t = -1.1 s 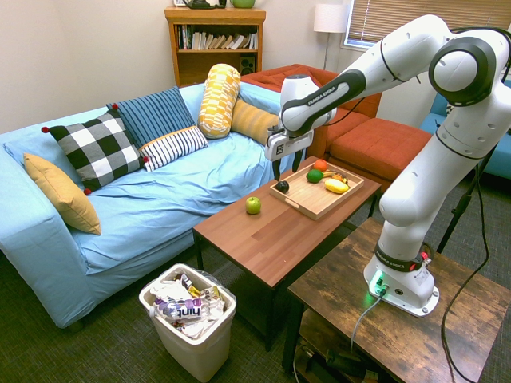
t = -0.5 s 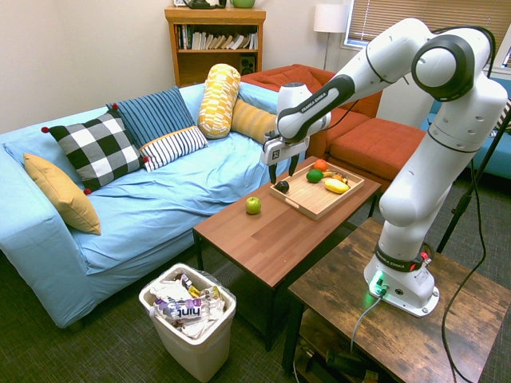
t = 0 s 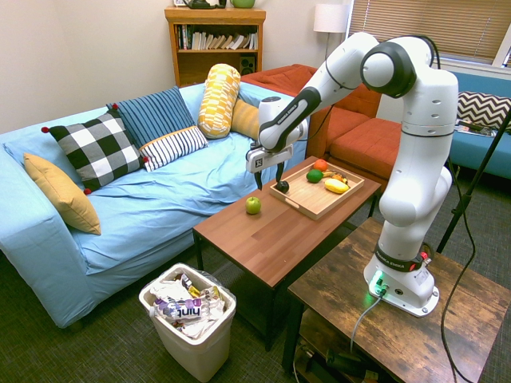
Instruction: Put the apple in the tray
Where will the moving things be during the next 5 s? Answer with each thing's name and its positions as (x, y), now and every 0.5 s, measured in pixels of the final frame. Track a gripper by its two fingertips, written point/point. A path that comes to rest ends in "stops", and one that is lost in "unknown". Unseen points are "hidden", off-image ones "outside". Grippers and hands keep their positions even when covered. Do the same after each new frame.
green apple: (253, 206) (253, 206) (253, 206) (253, 206) (253, 206) (273, 192) (293, 178) (312, 166) (314, 178) (314, 186) (312, 189)
robot gripper: (260, 190)/(278, 182) (252, 198)/(269, 190) (250, 205)/(267, 197) (248, 209)/(265, 202) (247, 211)/(262, 204) (267, 197)/(281, 191) (287, 184)/(301, 178) (306, 172)/(320, 167) (307, 183)/(321, 178) (307, 191)/(322, 187) (305, 196)/(321, 192)

